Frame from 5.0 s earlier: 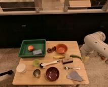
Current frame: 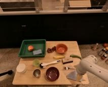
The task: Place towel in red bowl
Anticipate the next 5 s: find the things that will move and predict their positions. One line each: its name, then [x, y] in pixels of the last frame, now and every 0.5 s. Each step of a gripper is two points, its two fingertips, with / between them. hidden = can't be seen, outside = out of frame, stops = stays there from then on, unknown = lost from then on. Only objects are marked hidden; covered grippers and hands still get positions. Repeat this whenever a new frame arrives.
robot's right gripper: [78, 81]/[75, 67] [76, 80]/[74, 71] [76, 76]/[76, 75] [77, 79]/[75, 72] [77, 83]/[73, 70] [76, 84]/[71, 70] [76, 84]/[71, 71] [76, 84]/[72, 71] stops

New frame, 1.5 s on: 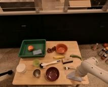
robot's right gripper: [77, 79]/[75, 72] [77, 83]/[73, 70] [76, 84]/[71, 70] [76, 84]/[71, 71] [76, 84]/[72, 71] [77, 84]/[72, 72] stops

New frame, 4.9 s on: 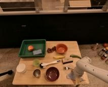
gray towel: [75, 77] [74, 76] [74, 76] [74, 78] [75, 77] [76, 76] [75, 74] [73, 71] [72, 69] [71, 67] [69, 64]
robot's right gripper: [77, 84]/[73, 72] [77, 84]/[73, 72] [76, 82]/[74, 76] [76, 80]/[75, 78] [77, 79]/[77, 77] [77, 77]/[77, 76] [77, 75]/[77, 74] [75, 73]/[75, 72] [74, 70]/[73, 69] [73, 68]/[72, 67] [71, 65]/[70, 64]

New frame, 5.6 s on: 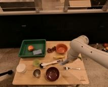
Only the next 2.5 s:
gray towel: [67, 61] [65, 60] [65, 59] [64, 59] [64, 58] [63, 58]
robot's right gripper: [69, 62]/[68, 61] [67, 61]/[67, 60] [67, 61]/[66, 60] [66, 60]/[66, 59] [66, 59]/[65, 58] [66, 58]/[65, 58]

